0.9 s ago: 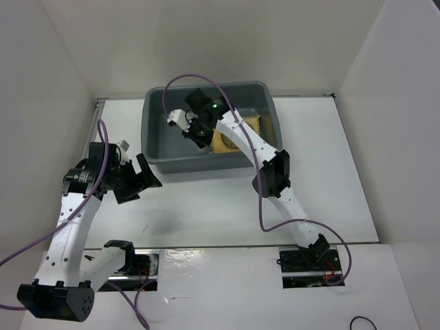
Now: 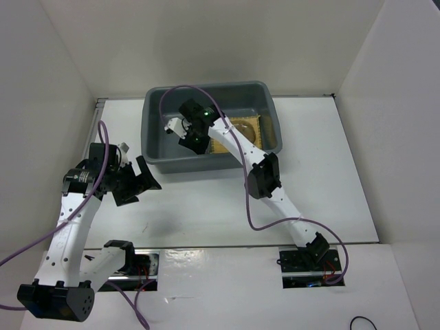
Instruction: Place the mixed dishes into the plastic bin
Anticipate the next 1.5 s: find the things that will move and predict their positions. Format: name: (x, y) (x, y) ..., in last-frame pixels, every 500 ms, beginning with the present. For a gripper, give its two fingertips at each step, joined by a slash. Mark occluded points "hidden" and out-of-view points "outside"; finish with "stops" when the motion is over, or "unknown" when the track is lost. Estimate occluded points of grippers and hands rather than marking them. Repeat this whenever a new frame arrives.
robot's left gripper: (139, 198)/(160, 187) (138, 195)/(159, 184) (144, 186)/(164, 176) (147, 186)/(166, 175)
robot's right gripper: (198, 155)/(199, 150) (204, 120)/(212, 106) (304, 96)/(324, 95) (310, 117)/(331, 122)

